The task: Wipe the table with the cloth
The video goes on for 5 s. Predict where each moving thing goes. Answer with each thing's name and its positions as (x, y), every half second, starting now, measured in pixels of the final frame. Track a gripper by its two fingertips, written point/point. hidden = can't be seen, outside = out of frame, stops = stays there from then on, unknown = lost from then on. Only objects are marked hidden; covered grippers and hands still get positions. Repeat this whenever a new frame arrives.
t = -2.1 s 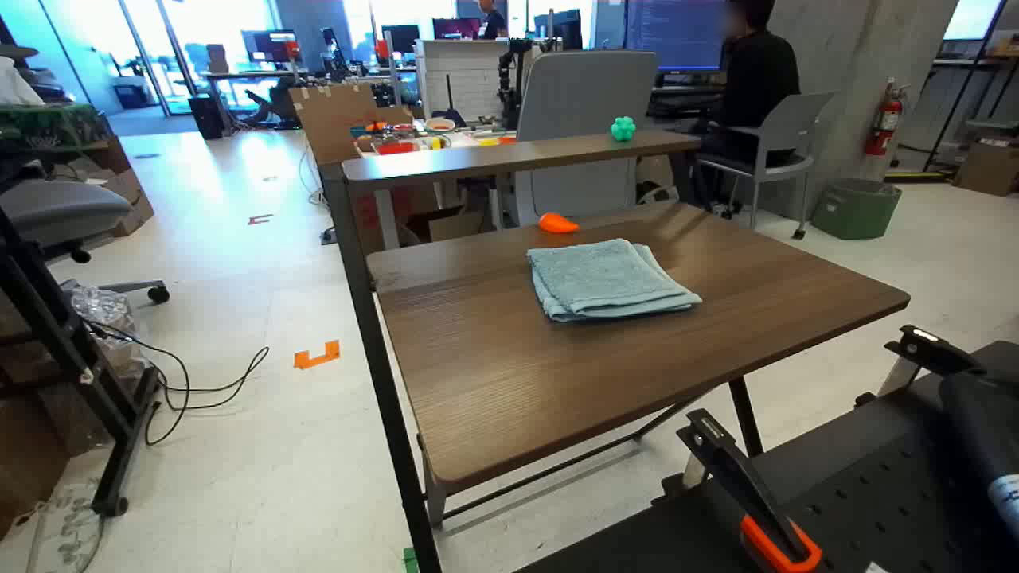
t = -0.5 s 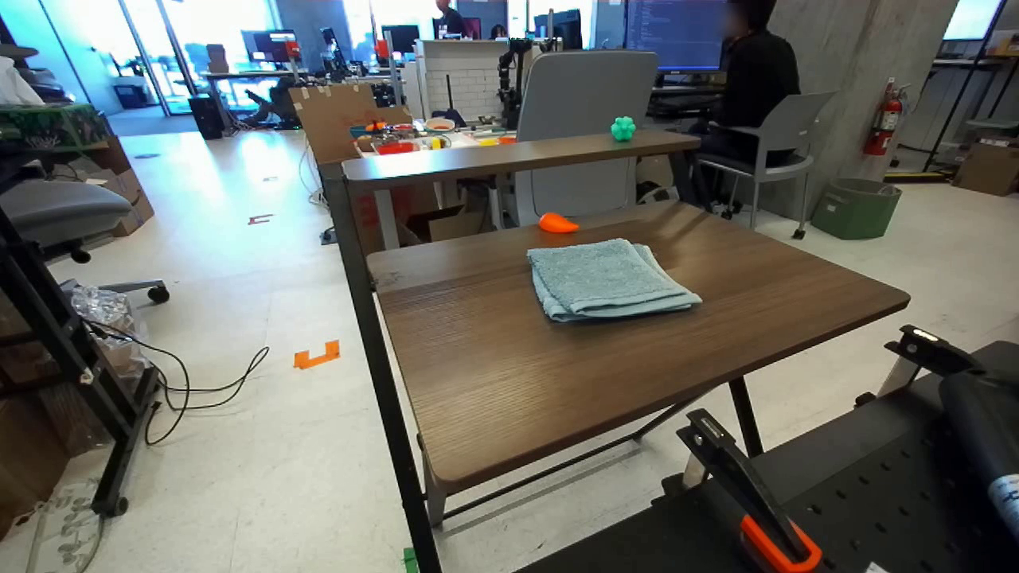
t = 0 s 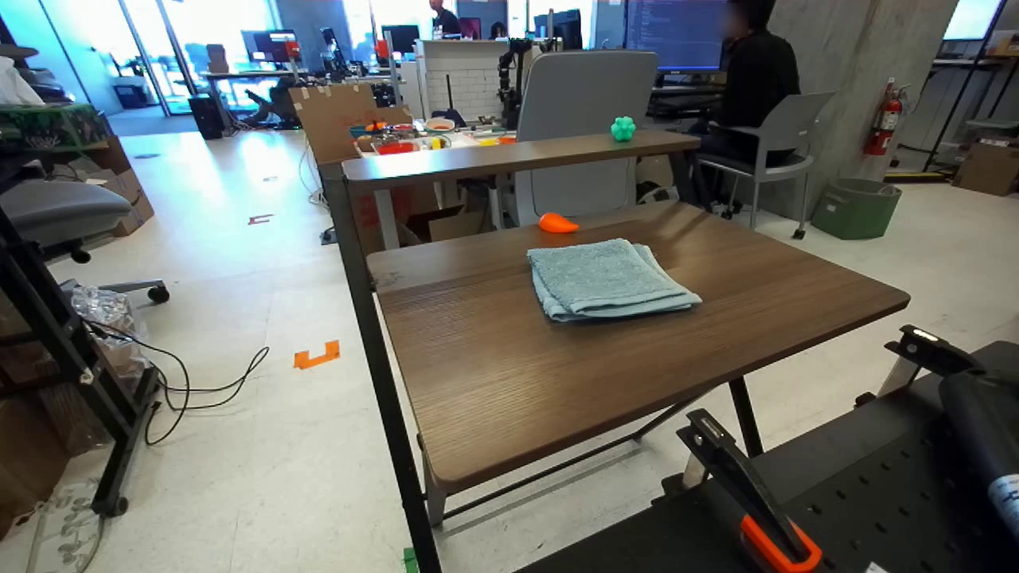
gripper: outside outside outside outside outside outside outside (885, 1)/outside (780, 63)/(682, 55) (771, 80)/(678, 76) (773, 127)/(697, 145)

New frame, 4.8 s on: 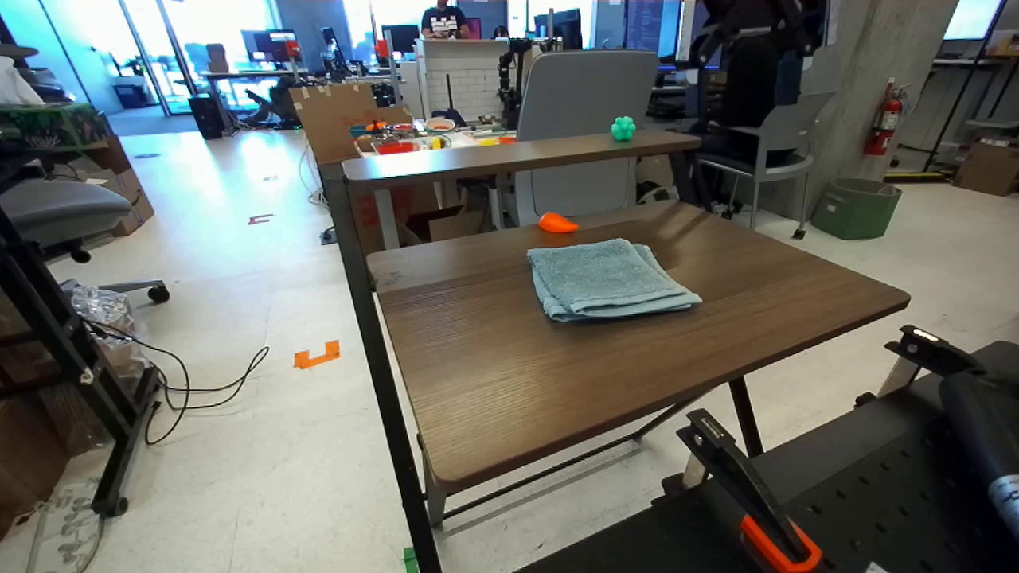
light blue folded cloth: (607, 280) (607, 280) (607, 280) (607, 280) (607, 280) (607, 280) (607, 282) (608, 283) (582, 296) (526, 322) (528, 291)
gripper: (784, 105)/(702, 117) (773, 128)/(697, 146) (744, 165)/(671, 180) (728, 199)/(658, 213) (718, 220)/(647, 235) (669, 257)/(603, 269) (651, 277)/(588, 283) (653, 283)/(590, 290) (634, 292)/(571, 302) (575, 323)/(512, 353) (566, 289)/(504, 308)

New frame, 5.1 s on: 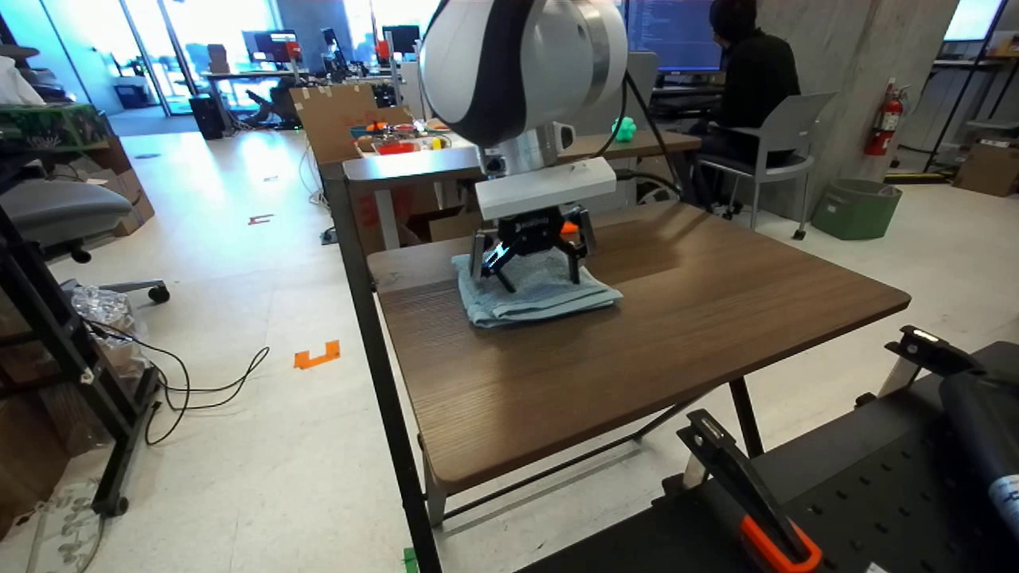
light blue folded cloth: (530, 285) (572, 273) (643, 303) (736, 294) (761, 285) (769, 276) (782, 257) (750, 239) (701, 237) (719, 254) (777, 261)
gripper: (573, 282)/(512, 298) (616, 275)/(557, 284) (681, 304)/(621, 327) (790, 299)/(721, 317) (820, 298)/(746, 310) (814, 294)/(741, 303) (826, 272)/(759, 266) (784, 253)/(728, 238) (724, 251)/(671, 234) (752, 273)/(686, 268) (812, 282)/(739, 292)

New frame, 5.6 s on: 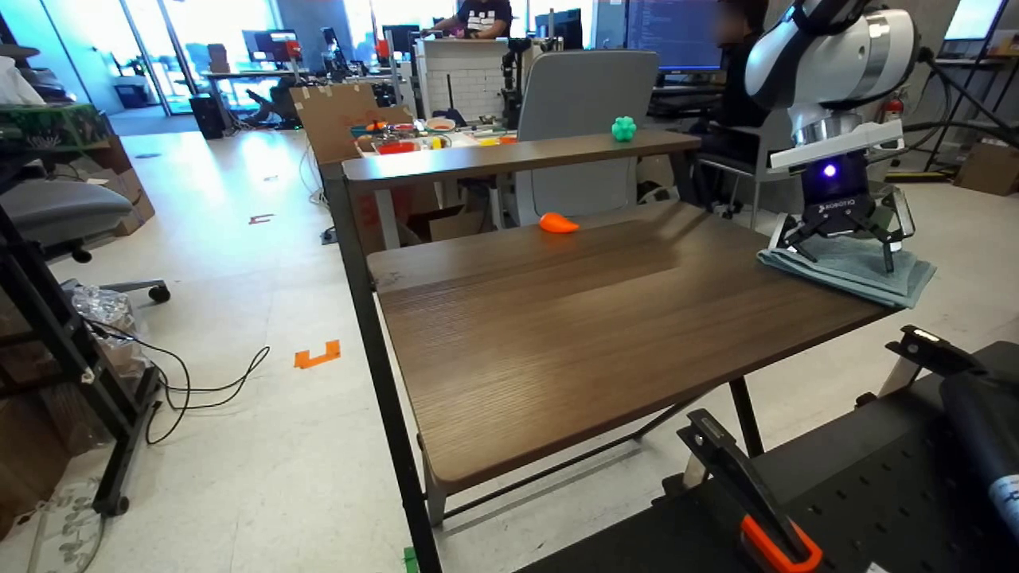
light blue folded cloth: (847, 269) (790, 271) (734, 273) (691, 268) (666, 259) (636, 265) (600, 277) (537, 298) (494, 334) (531, 313) (529, 299)
gripper: (889, 272)/(812, 281) (819, 270)/(750, 279) (740, 282)/(677, 300) (735, 281)/(671, 299) (706, 277)/(647, 285) (674, 284)/(618, 300) (666, 281)/(612, 301) (588, 285)/(541, 326) (536, 307)/(496, 366) (572, 299)/(530, 351) (586, 277)/(536, 312)

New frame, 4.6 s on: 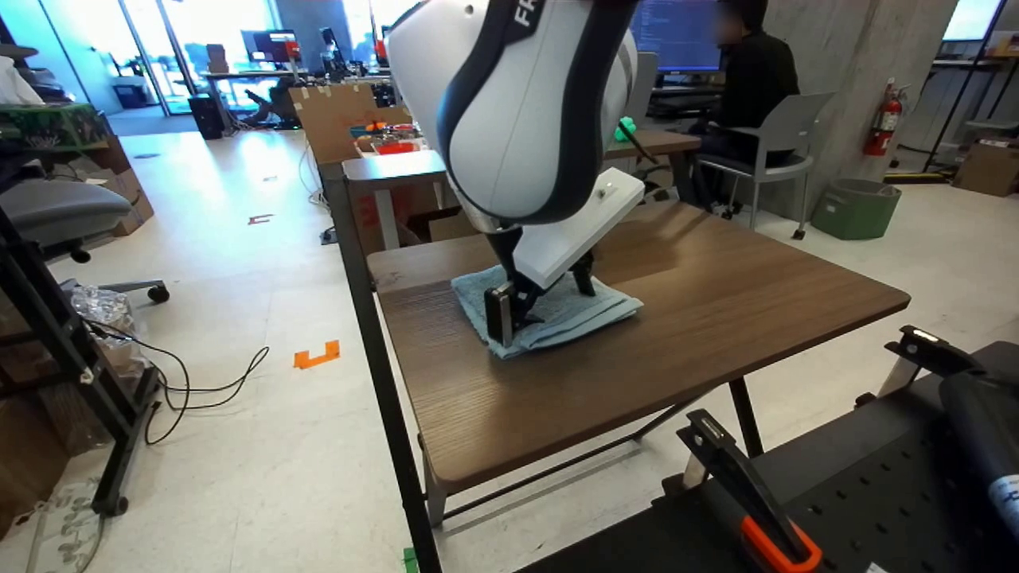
light blue folded cloth: (541, 307) (526, 297) (510, 286) (555, 267) (614, 255) (601, 275) (569, 310) (587, 307) (605, 304) (638, 296) (690, 281)
gripper: (584, 293)/(540, 339) (577, 276)/(527, 310) (526, 278)/(474, 313) (585, 255)/(537, 289) (668, 245)/(620, 278) (638, 252)/(600, 295) (605, 293)/(572, 344) (664, 291)/(632, 324) (654, 293)/(622, 328) (662, 302)/(627, 336) (733, 283)/(690, 312)

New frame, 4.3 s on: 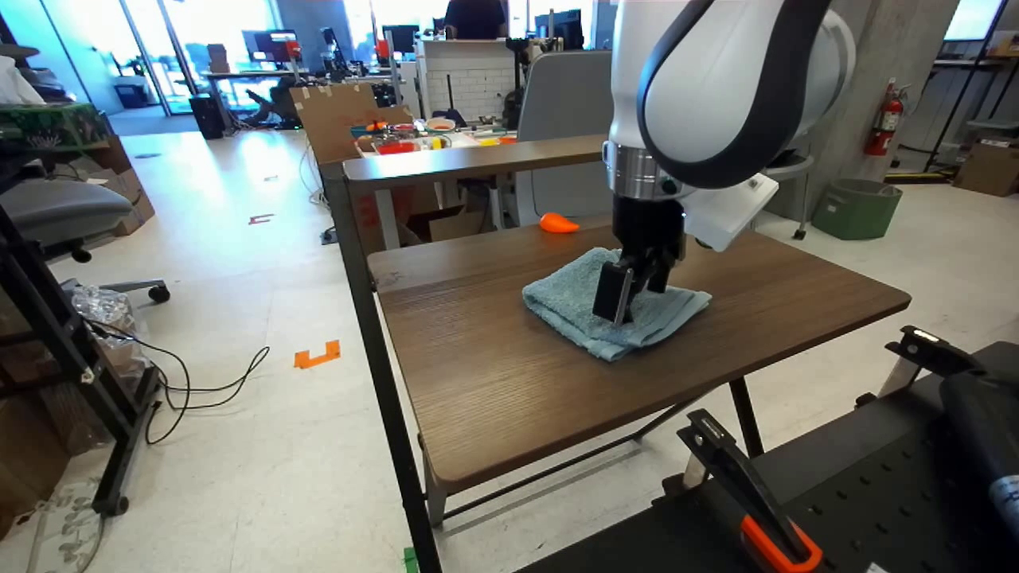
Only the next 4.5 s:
light blue folded cloth: (615, 302) (666, 288) (717, 274) (751, 259) (739, 245) (697, 238) (620, 251) (557, 269) (531, 276) (579, 282)
gripper: (653, 297)/(621, 332) (691, 292)/(653, 322) (768, 282)/(717, 305) (799, 280)/(739, 290) (774, 265)/(716, 269) (733, 255)/(679, 257) (648, 270)/(597, 281) (573, 292)/(522, 314) (564, 286)/(514, 305) (620, 293)/(575, 317)

